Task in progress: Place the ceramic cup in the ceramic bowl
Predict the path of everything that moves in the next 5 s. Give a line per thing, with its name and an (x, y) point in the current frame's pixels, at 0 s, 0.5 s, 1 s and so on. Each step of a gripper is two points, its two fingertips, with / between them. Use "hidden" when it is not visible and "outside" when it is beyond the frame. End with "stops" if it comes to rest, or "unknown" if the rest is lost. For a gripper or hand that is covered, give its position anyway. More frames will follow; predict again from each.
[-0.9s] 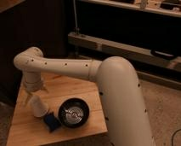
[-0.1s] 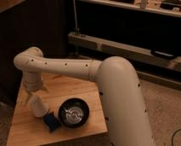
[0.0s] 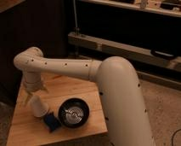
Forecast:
white cup: (39, 107) (39, 107) (39, 107) (39, 107) (39, 107) (39, 107) (39, 107) (39, 106) (38, 101) (39, 94) (48, 92)
robot's right gripper: (45, 95)/(24, 108) (45, 95)/(24, 108) (45, 95)/(24, 108) (44, 95)/(24, 108) (41, 96)/(22, 112) (44, 97)/(26, 113) (43, 97)/(26, 112) (36, 102)/(30, 107) (32, 101)/(31, 102) (30, 92)/(29, 93) (40, 88)/(39, 89)

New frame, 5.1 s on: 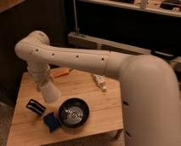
white cup: (50, 92) (53, 97) (55, 101) (56, 104) (56, 104) (57, 104) (69, 101) (72, 105) (75, 109) (75, 111) (73, 112)
robot's right gripper: (43, 88)/(41, 89) (47, 92)/(45, 93) (48, 96)/(46, 97) (49, 98)/(47, 99) (49, 98)/(47, 99) (49, 98)/(48, 99) (62, 94)/(61, 95) (66, 97)/(65, 98) (72, 100)/(68, 102) (78, 99)/(62, 105) (80, 100)/(62, 106)

